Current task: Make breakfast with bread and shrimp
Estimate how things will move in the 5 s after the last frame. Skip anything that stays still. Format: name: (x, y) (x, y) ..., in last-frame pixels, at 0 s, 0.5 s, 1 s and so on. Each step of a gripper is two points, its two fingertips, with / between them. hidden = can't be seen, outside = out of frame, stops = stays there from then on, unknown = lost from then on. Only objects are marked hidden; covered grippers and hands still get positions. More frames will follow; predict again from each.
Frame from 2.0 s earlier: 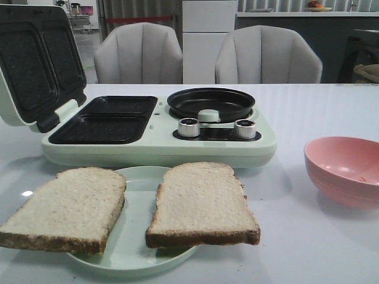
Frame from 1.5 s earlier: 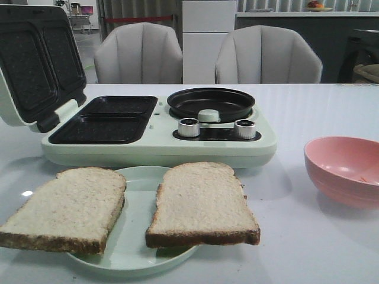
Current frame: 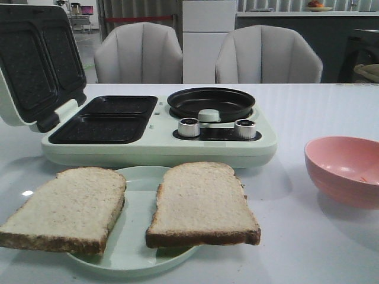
bread slice: (66, 208) (66, 208) (66, 208) (66, 208) (68, 207) (70, 206) (72, 203) (93, 89) (126, 37) (133, 68) (127, 89)
robot's left gripper: outside outside outside outside (30, 191)/(19, 256) (38, 205)/(29, 251) (31, 217)/(27, 234) (27, 67)/(31, 82) outside/(78, 3) (105, 31)/(107, 40) (108, 67)/(109, 75)

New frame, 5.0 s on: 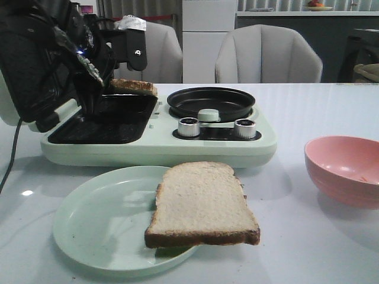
bread slice: (127, 90) (128, 101) stops
robot's left gripper: (108, 67)/(109, 75) (96, 59)/(101, 86) (74, 30)/(93, 59) (0, 15)/(39, 34) outside outside stops
robot's right gripper: outside outside outside outside outside outside outside (328, 84)/(373, 123) (237, 175)/(282, 201) (216, 193)/(258, 218) (194, 195)/(235, 218)

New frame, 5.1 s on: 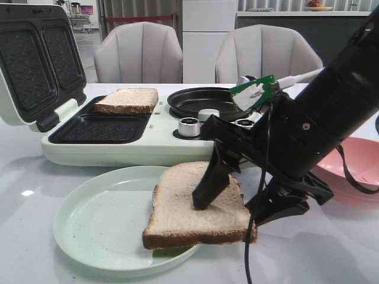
bread slice: (200, 205) (196, 174) (178, 117) (116, 79) (98, 107) (101, 116) (102, 120) stops
robot's right gripper: (196, 201)/(234, 223) (201, 201)/(220, 213) (185, 78)/(203, 93) (118, 60)/(134, 74) (102, 90)/(123, 109) (102, 85)/(129, 107) (157, 6)/(188, 20) outside outside outside outside

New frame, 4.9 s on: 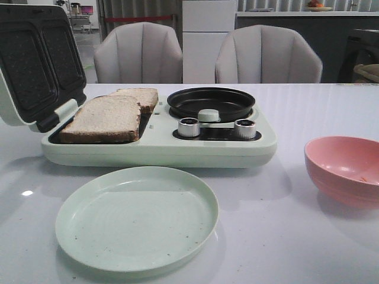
mint green sandwich maker lid: (37, 66) (37, 66) (37, 66) (37, 66) (52, 65) (98, 101) (104, 104) stops
robot's left gripper: outside outside outside outside (1, 33)/(7, 28) (52, 11)/(58, 6) outside outside outside outside outside

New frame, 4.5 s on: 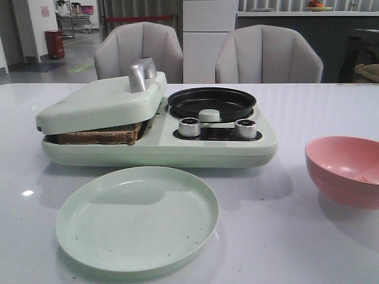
pink bowl: (351, 172) (352, 171) (353, 171) (326, 127) (279, 54) (241, 17) (227, 15) (227, 20) (225, 40) (223, 31) (226, 44)
orange shrimp: (364, 180) (365, 180) (366, 180) (334, 138) (280, 68) (240, 37) (229, 41) (229, 46) (220, 80) (203, 98) (203, 111)
robot's right gripper: outside outside outside outside (329, 11)/(343, 4) outside outside (236, 13)/(240, 1) outside (237, 9)/outside (240, 16)/(248, 6)

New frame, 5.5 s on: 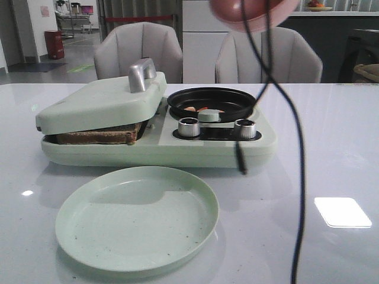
pink bowl: (255, 3) (364, 93) (357, 152) (356, 167) (357, 173) (358, 178) stops
robot's right gripper: outside outside outside outside (377, 76)/outside outside outside outside outside stops

